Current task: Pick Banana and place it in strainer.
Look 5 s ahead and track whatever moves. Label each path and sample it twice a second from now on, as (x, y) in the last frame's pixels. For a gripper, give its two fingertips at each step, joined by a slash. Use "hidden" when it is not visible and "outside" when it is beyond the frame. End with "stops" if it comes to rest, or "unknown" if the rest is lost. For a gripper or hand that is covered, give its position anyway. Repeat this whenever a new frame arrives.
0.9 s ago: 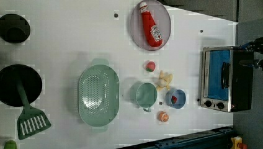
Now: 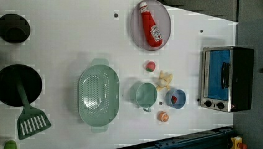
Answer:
peeled toy banana: (164, 81) (164, 81) (164, 81) (164, 81) (163, 80) (164, 80) (181, 84) (228, 67) (194, 78) (126, 111) (97, 113)
black robot gripper: outside (189, 72)/(200, 87) (170, 75)/(180, 88) (161, 77)/(170, 89) (156, 77)/(163, 86) (159, 77)/(164, 83) (176, 81)/(181, 87) (222, 63)/(229, 73) (185, 75)/(193, 85) (118, 107)/(125, 116) (100, 104)/(109, 124)

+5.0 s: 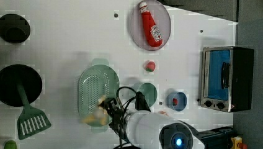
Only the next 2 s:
peeled toy banana: (98, 114) (92, 100) stops
black robot gripper: (99, 106)/(108, 125) (113, 89)/(121, 112) (146, 79)/(159, 103) outside outside

